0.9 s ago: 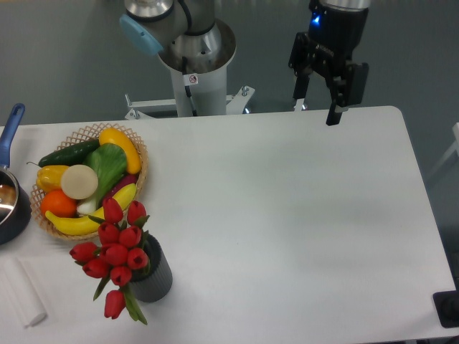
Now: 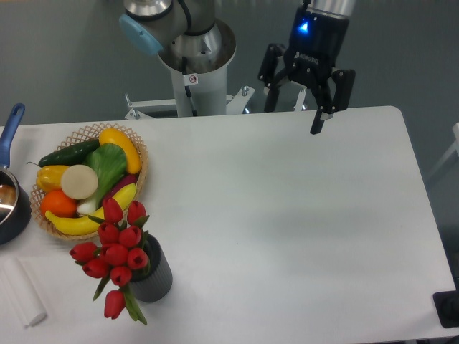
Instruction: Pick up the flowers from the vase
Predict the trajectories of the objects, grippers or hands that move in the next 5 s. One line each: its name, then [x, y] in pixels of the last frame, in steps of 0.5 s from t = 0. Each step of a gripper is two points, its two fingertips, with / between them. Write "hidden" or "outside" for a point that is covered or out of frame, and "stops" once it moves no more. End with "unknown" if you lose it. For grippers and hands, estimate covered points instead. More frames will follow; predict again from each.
gripper: [313, 132]/[271, 111] [303, 137]/[254, 119] [289, 150]/[239, 131] [266, 177]/[221, 154] [234, 206]/[198, 176] [211, 219]/[178, 185] [193, 235]/[163, 198] [175, 257]/[148, 217] [163, 268]/[139, 227] [157, 275]/[134, 233] [147, 282]/[125, 240]

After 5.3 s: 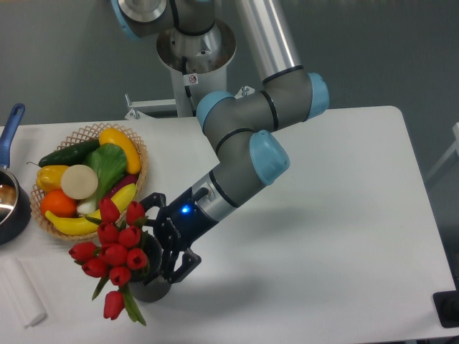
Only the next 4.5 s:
red tulip bouquet: [116, 256] [115, 252] [113, 247] [113, 241] [115, 230] [117, 219] [121, 207] [138, 196] [216, 189] [276, 197]
gripper: [147, 280]/[126, 238] [137, 278]/[117, 236] [127, 265]/[117, 245] [126, 262]/[116, 243] [121, 255]/[112, 237] [126, 244]/[115, 225] [117, 238]/[105, 218] [138, 230]/[123, 209] [204, 222]/[183, 202] [272, 232]/[250, 215]

